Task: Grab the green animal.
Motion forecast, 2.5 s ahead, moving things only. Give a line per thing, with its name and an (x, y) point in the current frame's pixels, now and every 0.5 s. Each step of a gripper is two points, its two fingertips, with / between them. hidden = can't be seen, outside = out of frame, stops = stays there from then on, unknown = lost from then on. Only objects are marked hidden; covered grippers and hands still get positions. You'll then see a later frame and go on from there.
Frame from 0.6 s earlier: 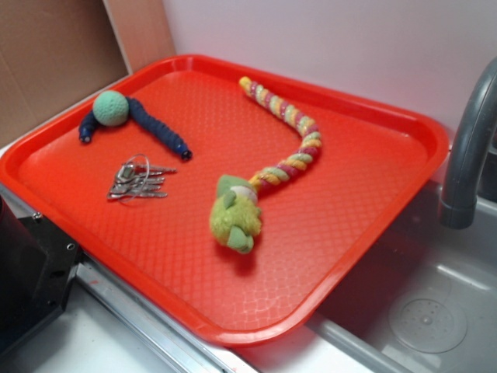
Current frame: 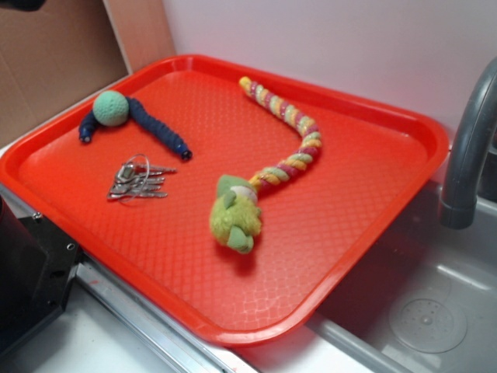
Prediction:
green plush animal: (235, 214) (235, 214) (235, 214) (233, 215) (219, 216) (208, 218)
black robot gripper: outside (29, 61)/(83, 46) (134, 154)/(193, 137) (182, 211)/(236, 203) (188, 215)/(228, 214) (193, 219)/(222, 222)

